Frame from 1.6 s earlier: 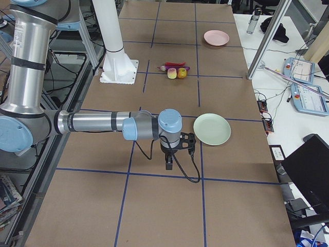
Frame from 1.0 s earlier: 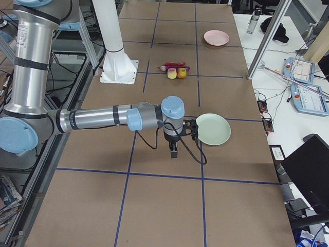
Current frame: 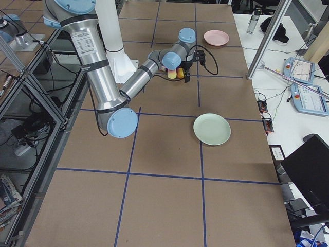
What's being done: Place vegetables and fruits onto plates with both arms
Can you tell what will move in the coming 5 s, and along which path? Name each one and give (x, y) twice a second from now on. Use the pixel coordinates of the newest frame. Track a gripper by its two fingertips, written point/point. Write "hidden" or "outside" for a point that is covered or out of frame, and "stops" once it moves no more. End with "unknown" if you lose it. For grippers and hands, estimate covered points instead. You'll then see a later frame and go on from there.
yellow-pink peach: (172, 73) (172, 73) (172, 73) (173, 72) (175, 70) (177, 68) (187, 85) (200, 112) (209, 130) stops
robot's right gripper: (185, 71)/(187, 83) (176, 62)/(176, 71) (175, 63)/(174, 70) (174, 67)/(173, 74) (173, 70)/(172, 76) (175, 65)/(175, 71) (189, 73)/(190, 80) (206, 109)/(211, 117) (208, 124)/(213, 134) (209, 105)/(215, 115) (198, 73)/(201, 83)

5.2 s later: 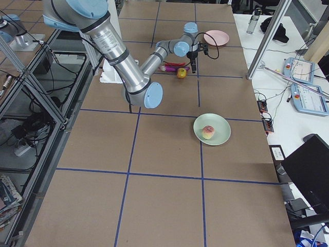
yellow-red pomegranate: (181, 73) (181, 73) (181, 73) (182, 73) (184, 72) (185, 71) (192, 82) (201, 100) (211, 117) stops
robot's right gripper: (192, 65)/(194, 73) (186, 62)/(187, 69) (184, 66)/(187, 73) (182, 69)/(185, 76) (179, 70)/(183, 77) (180, 70)/(182, 76) (195, 70)/(198, 77) (210, 97)/(216, 105) (209, 115)/(216, 124) (216, 111)/(222, 122) (220, 124)/(227, 138)

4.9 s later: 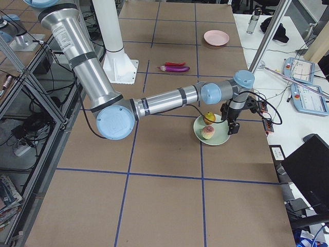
purple eggplant: (174, 69) (174, 69) (174, 69) (174, 69) (174, 70) (174, 71) (182, 63) (195, 50) (205, 42) (212, 40) (216, 40)
robot's left gripper: outside outside outside/(191, 1) (189, 26)/(187, 30) (179, 54)/(179, 59) (175, 68)/(175, 74) (175, 69)/(175, 73) (187, 57)/(188, 59) (210, 37)/(210, 40) (216, 36)/(217, 39) (215, 30)/(216, 35)
robot's right gripper: (222, 121)/(228, 135) (189, 144)/(192, 160) (176, 144)/(175, 161) (176, 142)/(174, 159) stops

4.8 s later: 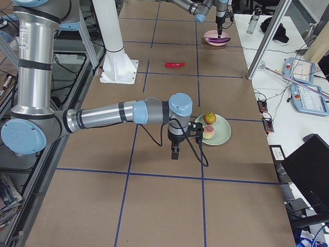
red chili pepper: (175, 64) (175, 64) (175, 64) (175, 64) (175, 64) (189, 53) (202, 43) (216, 32) (216, 35) (216, 38) (216, 38)
robot's left gripper: (217, 33)/(218, 38) (207, 29)/(208, 34) (183, 50)/(184, 57) (173, 59)/(173, 66) (171, 62)/(171, 67) (173, 63)/(173, 64) (194, 45)/(195, 47) (212, 31)/(212, 33) (216, 28)/(215, 33) (215, 14)/(213, 20) outside

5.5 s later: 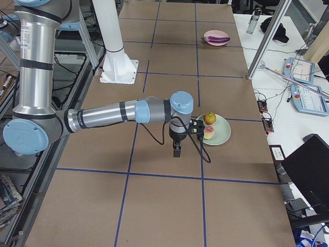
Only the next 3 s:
robot's right gripper: (176, 139)/(176, 155) (176, 139)/(176, 156) (175, 140)/(175, 156) (168, 142)/(168, 159) stops

